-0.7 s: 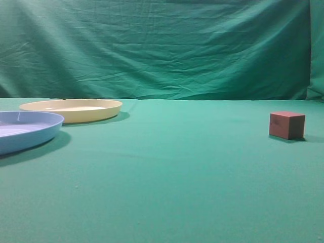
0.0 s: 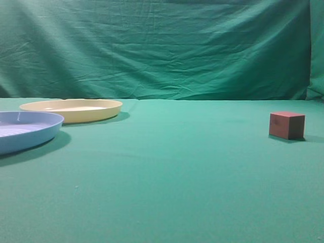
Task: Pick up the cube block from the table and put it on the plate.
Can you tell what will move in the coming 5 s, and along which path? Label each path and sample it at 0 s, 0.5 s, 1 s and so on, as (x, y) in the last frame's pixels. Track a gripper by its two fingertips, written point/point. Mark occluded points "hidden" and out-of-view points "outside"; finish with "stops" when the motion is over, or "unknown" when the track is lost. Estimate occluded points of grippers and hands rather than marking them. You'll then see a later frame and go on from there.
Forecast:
red-brown cube block: (287, 125) (287, 125) (287, 125) (287, 125) (287, 125) (280, 115) (266, 101) (204, 103) (141, 104) (82, 106) (82, 106)
robot's right gripper: outside outside outside outside (296, 72)/(314, 70) (280, 126)/(307, 120) (258, 100)/(270, 98) (129, 56)/(139, 55) (80, 103)/(91, 101) (69, 63)/(96, 62) outside

